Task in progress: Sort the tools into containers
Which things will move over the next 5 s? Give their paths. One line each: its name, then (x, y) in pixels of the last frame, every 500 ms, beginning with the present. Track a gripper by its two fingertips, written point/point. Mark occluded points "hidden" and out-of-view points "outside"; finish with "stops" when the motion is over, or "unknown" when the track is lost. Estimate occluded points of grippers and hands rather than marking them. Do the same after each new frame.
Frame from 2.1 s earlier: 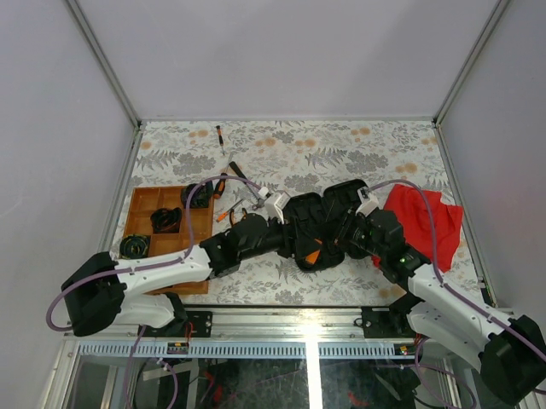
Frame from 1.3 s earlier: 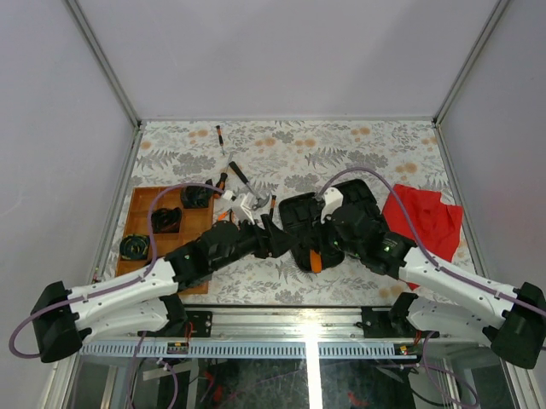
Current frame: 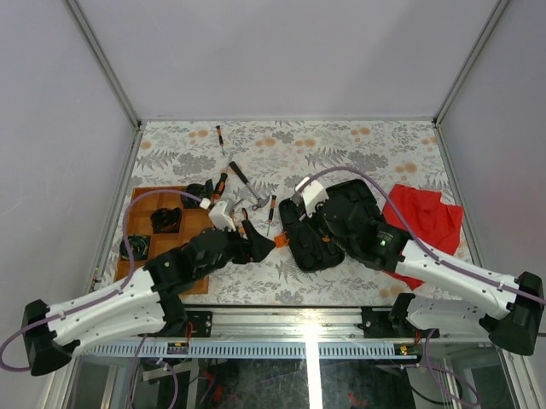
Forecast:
black tool case: (329, 226) (329, 226) (329, 226) (328, 227) (320, 233) stops
large orange-handled screwdriver: (314, 222) (332, 219) (350, 216) (349, 220) (347, 223) (343, 225) (341, 226) (308, 223) (304, 227) (303, 227) (298, 225)
robot's left gripper: (257, 244)/(275, 244) (276, 246)/(297, 246) (278, 253)/(297, 253) (282, 251)/(293, 252) (264, 248)/(266, 249) (259, 248)/(265, 249) (259, 239)/(276, 242) (286, 240)/(302, 246) (296, 241)/(308, 246) (305, 243)/(307, 243) (301, 243)/(304, 243)
robot's right gripper: (308, 211)/(311, 208) (342, 205)/(346, 204) (346, 215)/(351, 214) (345, 218)/(349, 218) (341, 223)/(345, 222) (337, 224)/(342, 223) (333, 224)/(337, 224) (299, 221)/(302, 221) (294, 225)/(296, 225) (294, 226)/(296, 226) (305, 220)/(315, 220)

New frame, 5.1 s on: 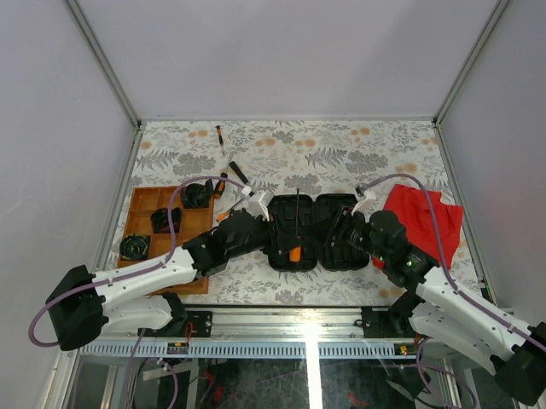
large orange-handled screwdriver: (296, 225) (294, 215) (293, 214) (295, 216) (298, 220) (312, 221) (326, 222) (338, 224) (335, 228) (332, 232) (330, 232)
robot's left gripper: (298, 240)/(301, 240) (298, 232)/(301, 232) (298, 232)/(301, 232) (298, 232)/(301, 232) (292, 232)/(300, 232) (273, 226)/(283, 225) (254, 228)/(265, 225) (248, 234)/(259, 230) (247, 241)/(258, 237) (250, 248)/(260, 244) (253, 250)/(263, 246)
robot's right gripper: (305, 227)/(315, 226) (292, 250)/(302, 245) (289, 244)/(299, 238) (291, 242)/(296, 240) (296, 244)/(302, 242) (306, 243)/(314, 242) (327, 233)/(335, 234) (338, 239)/(346, 240) (334, 249)/(342, 250) (329, 256)/(336, 257) (326, 257)/(333, 257)

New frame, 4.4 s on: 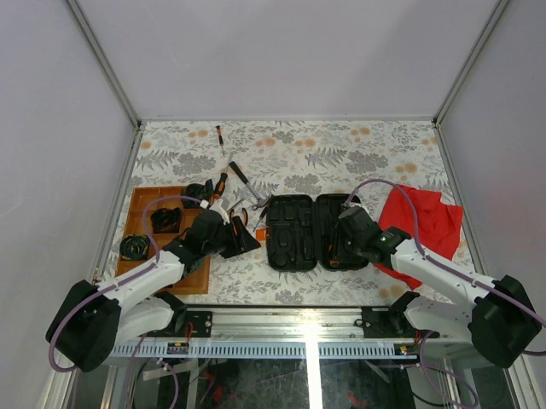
robot's left gripper: (250, 247)/(260, 244) (253, 249)/(263, 246) (253, 250)/(264, 247) (252, 252)/(265, 247) (257, 254)/(269, 251) (266, 253)/(270, 252) (263, 254)/(265, 254) (259, 247)/(273, 244) (261, 250)/(271, 248) (264, 251)/(267, 251) (262, 254)/(265, 253)
robot's right gripper: (329, 256)/(337, 257) (326, 257)/(334, 258) (325, 258)/(334, 258) (324, 251)/(340, 251) (331, 243)/(347, 241) (332, 243)/(346, 242) (332, 244)/(346, 242) (332, 242)/(346, 241) (330, 245)/(344, 244) (327, 248)/(338, 248) (320, 242)/(328, 242)

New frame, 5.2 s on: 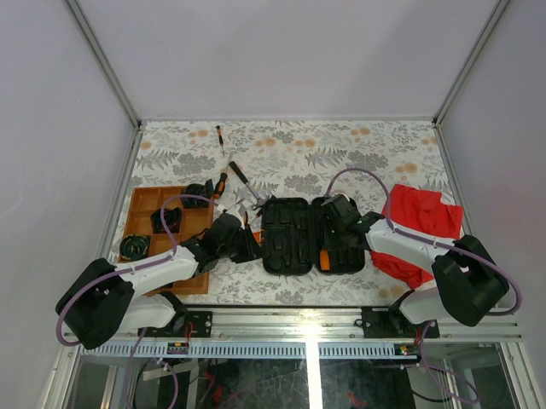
robot's right gripper: (321, 246)/(327, 245) (322, 246)/(325, 246) (322, 249)/(325, 249) (322, 251)/(325, 251) (323, 251)/(326, 251) (319, 250)/(326, 250) (314, 261)/(332, 260) (311, 251)/(329, 250) (320, 251)/(324, 251) stops

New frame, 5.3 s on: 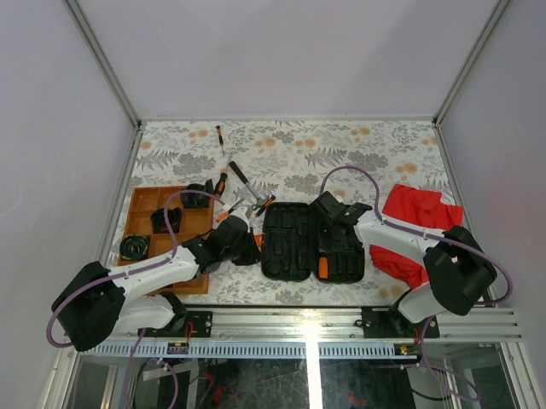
black tool case: (313, 243) (313, 243) (313, 243) (313, 243) (313, 243) (313, 243) (313, 243) (313, 244) (308, 253) stops
large orange-handled screwdriver: (323, 244) (323, 244) (323, 244) (323, 244) (323, 244) (323, 244) (323, 244) (323, 245) (319, 256) (317, 262) (317, 262)
robot's left gripper: (264, 258)/(264, 258) (265, 258)/(265, 258) (266, 258)/(266, 258) (266, 258)/(266, 258) (266, 258)/(266, 258) (265, 258)/(265, 258) (257, 254)/(257, 254) (250, 246)/(251, 245) (260, 245)/(262, 245) (280, 259)/(286, 260) (298, 263)/(305, 264)
robot's right gripper: (324, 254)/(324, 254) (324, 256)/(324, 256) (324, 257)/(324, 257) (323, 257)/(323, 257) (324, 256)/(324, 256) (319, 252)/(332, 251) (331, 224)/(340, 225) (331, 236)/(338, 237) (327, 249)/(334, 251) (333, 246)/(341, 248) (336, 237)/(347, 238)

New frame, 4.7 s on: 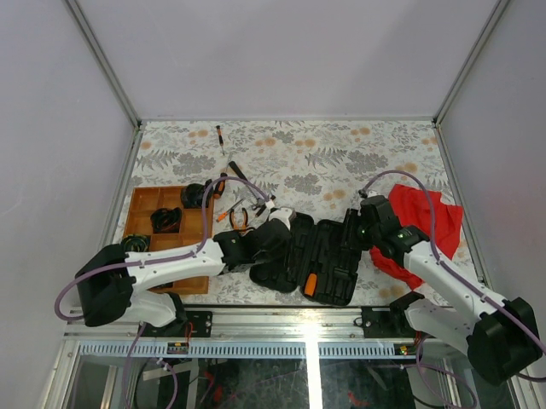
robot's left gripper: (290, 262)/(296, 263) (301, 265)/(308, 267) (305, 266)/(311, 267) (313, 271)/(317, 272) stops
robot's right gripper: (335, 240)/(344, 241) (335, 235)/(347, 237) (336, 233)/(347, 235) (335, 235)/(345, 237) (331, 240)/(337, 241) (324, 236)/(327, 237) (323, 239)/(324, 239) (321, 239)/(322, 239) (321, 238)/(321, 238) (323, 237)/(323, 237) (326, 236)/(326, 236)

